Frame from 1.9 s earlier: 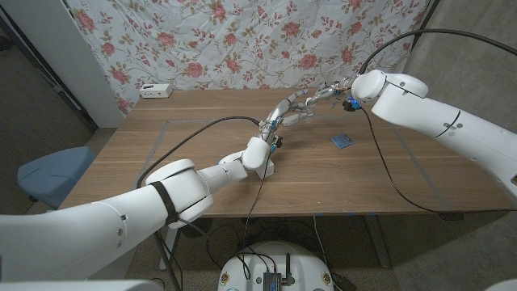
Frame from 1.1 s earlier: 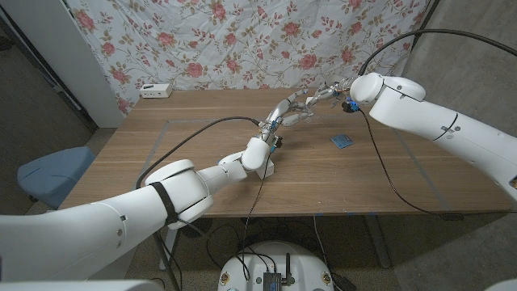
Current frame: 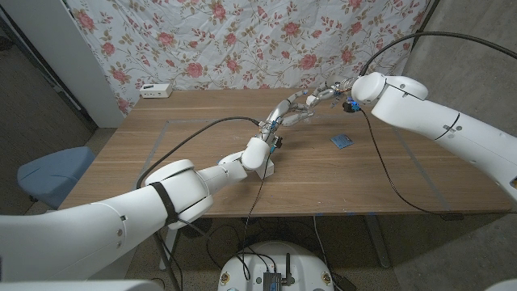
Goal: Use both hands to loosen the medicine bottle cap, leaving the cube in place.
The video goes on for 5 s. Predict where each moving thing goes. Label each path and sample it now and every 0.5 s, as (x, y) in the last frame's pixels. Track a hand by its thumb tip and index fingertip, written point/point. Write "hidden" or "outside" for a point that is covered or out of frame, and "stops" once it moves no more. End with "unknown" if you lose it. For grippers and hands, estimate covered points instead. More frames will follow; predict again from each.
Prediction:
clear medicine bottle: (306, 111) (307, 111) (307, 110) (307, 110) (306, 110) (305, 109) (303, 107) (300, 107) (295, 106) (289, 107) (284, 107)
white bottle cap: (311, 101) (311, 100) (311, 99) (311, 99) (313, 97) (315, 95) (318, 94) (321, 93) (323, 95) (324, 97) (323, 99)
left hand: (313, 114)/(309, 91) (313, 114)/(309, 91) (313, 114)/(309, 91) (313, 114)/(309, 91) (312, 113)/(307, 90) (311, 112)/(306, 89) (309, 111)/(303, 86) (305, 110)/(297, 86) (300, 110)/(292, 86) (294, 112)/(286, 86) (289, 112)/(280, 86)
right hand: (311, 105)/(312, 96) (312, 104)/(312, 95) (312, 103)/(312, 95) (312, 103)/(312, 94) (314, 101)/(314, 92) (316, 99)/(316, 90) (319, 98)/(319, 89) (322, 97)/(322, 89) (324, 99)/(325, 90) (324, 101)/(326, 93) (322, 103)/(326, 95)

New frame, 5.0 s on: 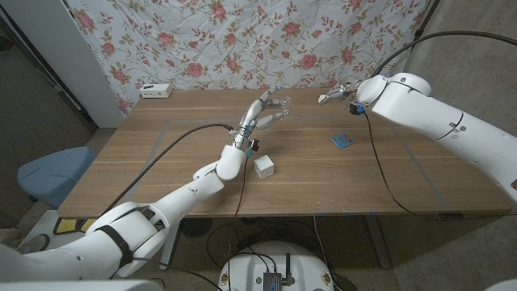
clear medicine bottle: (284, 107) (278, 110) (273, 112) (267, 115) (264, 118) (262, 120) (259, 122) (256, 124) (254, 127) (254, 130) (254, 132)
white bottle cap: (323, 99) (321, 100) (320, 101) (318, 103) (317, 106) (316, 110) (315, 113) (313, 115) (313, 118) (313, 122) (313, 125)
left hand: (289, 112)/(280, 86) (284, 114)/(274, 88) (278, 117)/(268, 89) (272, 120)/(261, 92) (269, 122)/(257, 95) (267, 123)/(255, 97) (264, 125)/(253, 100) (261, 127)/(249, 104) (259, 130)/(247, 107) (259, 133)/(247, 110) (258, 136)/(247, 113)
right hand: (322, 103)/(326, 95) (320, 104)/(325, 96) (318, 105)/(323, 97) (316, 107)/(321, 99) (314, 110)/(320, 103) (313, 113)/(319, 106) (311, 116)/(318, 110) (310, 118)/(316, 112) (309, 120)/(316, 115) (310, 124)/(316, 118) (310, 127)/(317, 122)

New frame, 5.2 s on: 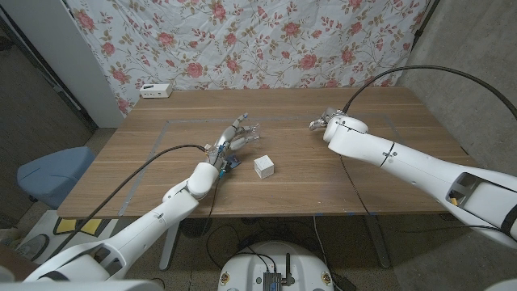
white bottle cap: (313, 125) (314, 127) (315, 129) (315, 130) (316, 132) stops
right hand: (310, 128)/(317, 122) (311, 129)/(318, 124) (312, 130)/(319, 126) (312, 132)/(319, 127) (312, 134)/(319, 129) (312, 135)/(319, 130) (311, 136)/(319, 131) (311, 137)/(318, 132) stops

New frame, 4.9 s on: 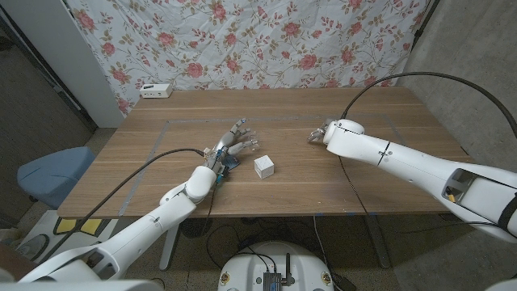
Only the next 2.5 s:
left hand: (257, 141)/(246, 119) (256, 138)/(244, 116) (255, 133)/(242, 113) (255, 129)/(241, 109) (251, 122)/(239, 104) (245, 115)/(235, 100)
right hand: (309, 140)/(319, 132) (307, 141)/(321, 129) (306, 134)/(321, 122) (305, 127)/(321, 116) (306, 119)/(322, 110) (309, 112)/(324, 105)

